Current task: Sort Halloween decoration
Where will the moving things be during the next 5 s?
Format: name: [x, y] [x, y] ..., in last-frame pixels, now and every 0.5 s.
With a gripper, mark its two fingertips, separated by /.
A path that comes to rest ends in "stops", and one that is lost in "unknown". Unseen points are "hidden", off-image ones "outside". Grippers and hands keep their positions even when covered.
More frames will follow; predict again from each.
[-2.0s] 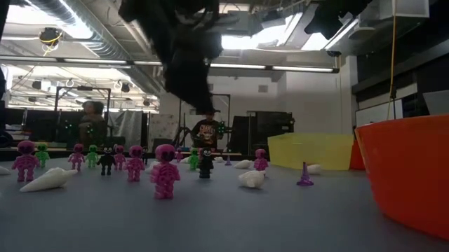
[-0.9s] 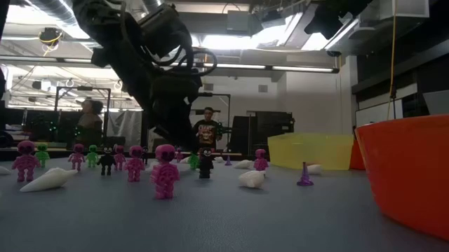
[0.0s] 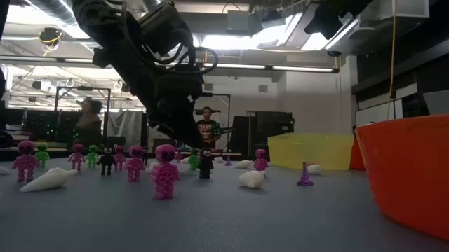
green skeleton figure: [194, 159] [194, 159] [194, 159] [194, 159] [213, 134] [261, 73] [281, 39] [287, 26] stops
robot's left gripper: [198, 148]/[203, 147] [196, 157]/[201, 157] [195, 160]/[200, 160] [197, 160]/[198, 160] [217, 141]/[218, 141] [268, 67]/[270, 66] [282, 31]/[284, 30] [287, 21]/[288, 20] stops
robot's right gripper: [317, 17]/[307, 32] [317, 17]/[307, 32] [317, 17]/[307, 32] [317, 17]/[307, 32] [316, 18]/[306, 33] [299, 39]/[292, 45] [288, 36]/[282, 43] [282, 35]/[276, 44] [280, 39]/[276, 44] stops

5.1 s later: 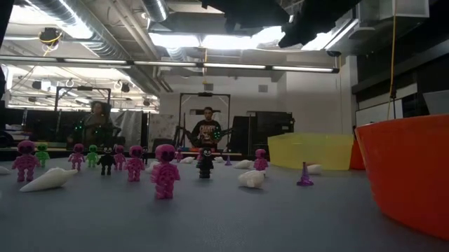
green skeleton figure: [290, 27] [339, 62] [384, 63] [389, 63] [362, 174] stops
robot's left gripper: [285, 23]/[290, 19] [284, 25]/[290, 19] [284, 25]/[290, 19] [284, 25]/[290, 19] [280, 27]/[287, 21] [238, 29]/[241, 22] [220, 31]/[220, 24] stops
robot's right gripper: [282, 45]/[281, 46] [350, 87]/[348, 88] [403, 80]/[401, 83] [409, 79]/[405, 83] [414, 73]/[399, 87] [346, 65]/[335, 76] [333, 57]/[323, 68] [354, 49]/[341, 61] [365, 99]/[351, 107] [358, 137]/[346, 138] [362, 173]/[350, 168]

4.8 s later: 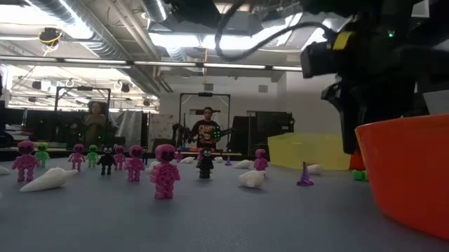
green skeleton figure: [363, 175] [361, 175] [360, 175] [359, 174] [360, 175] [357, 156] hidden hidden hidden hidden hidden
robot's right gripper: [358, 160]/[347, 157] [361, 178]/[349, 173] [363, 179]/[352, 173] [360, 183]/[351, 178] [360, 188]/[357, 186] [355, 167]/[352, 167] [382, 137]/[377, 137] [416, 131]/[411, 131] [420, 132]/[404, 130] [390, 131]/[368, 129] [308, 105]/[289, 100]

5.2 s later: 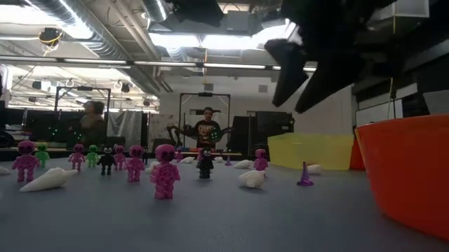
pink skeleton figure: [260, 162] [260, 162] [260, 162] [260, 162] [260, 162] [261, 161] [272, 123] [290, 98] [297, 98] hidden hidden
robot's left gripper: [222, 27]/[223, 18] [223, 26]/[224, 18] [224, 26]/[224, 17] [224, 25]/[225, 17] [224, 25]/[225, 17] [224, 25]/[225, 17] [223, 26]/[224, 18] [223, 26]/[224, 18] [221, 28]/[221, 20] [218, 29]/[218, 17] [210, 71]/[208, 61]
robot's right gripper: [294, 115]/[274, 109] [270, 143]/[253, 138] [265, 164]/[248, 156] [262, 167]/[246, 158] [257, 164]/[250, 161] [255, 161]/[251, 159] [269, 119]/[266, 118] [289, 96]/[287, 93] [295, 109]/[293, 106] [296, 114]/[292, 107] [296, 115]/[291, 109]

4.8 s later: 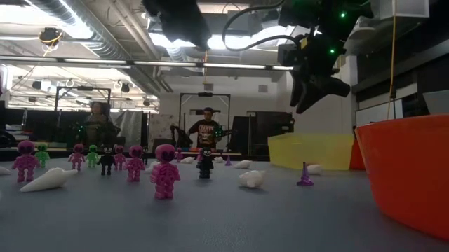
black skeleton figure: [205, 163] [205, 163] [205, 163] [205, 163] [205, 163] [205, 163] [218, 149] [230, 136] [246, 109] [262, 79] [269, 67]
robot's left gripper: [210, 53]/[209, 42] [221, 92]/[221, 85] [220, 117]/[225, 112] [217, 143]/[223, 141] [206, 166]/[212, 168] [208, 166]/[211, 167] [209, 166]/[210, 166] [229, 133]/[230, 133] [253, 79]/[255, 79] [266, 67]/[268, 66] [266, 66]/[268, 66]
robot's right gripper: [296, 114]/[291, 108] [296, 116]/[291, 111] [296, 116]/[290, 111] [295, 116]/[289, 110] [294, 116]/[288, 110] [294, 116]/[288, 110] [294, 116]/[288, 110] [293, 116]/[287, 111] [285, 98]/[275, 100] [275, 77]/[264, 82] [267, 69]/[258, 76]

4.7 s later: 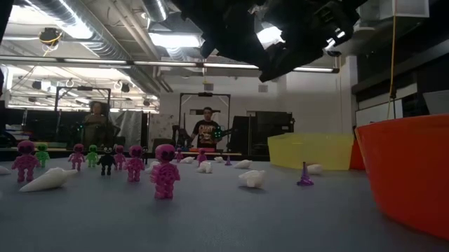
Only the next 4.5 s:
black skeleton figure: [269, 67] [269, 67] [269, 67] [270, 69] [281, 87] [303, 108] [319, 111] [335, 113] [344, 115] hidden
robot's left gripper: [266, 66]/[268, 65] [266, 67]/[268, 66] [266, 67]/[268, 66] [267, 67]/[268, 66] [263, 70]/[272, 65] [262, 71]/[272, 66] [262, 74]/[271, 68] [268, 71]/[275, 63] [279, 57]/[282, 47] [276, 62]/[280, 54]
robot's right gripper: [271, 73]/[261, 79] [268, 70]/[259, 76] [266, 74]/[263, 76] [265, 75]/[263, 76] [274, 97]/[272, 98] [315, 120]/[314, 119] [348, 121]/[347, 120] [351, 118]/[349, 117] [359, 128]/[358, 128] [361, 131]/[356, 129]

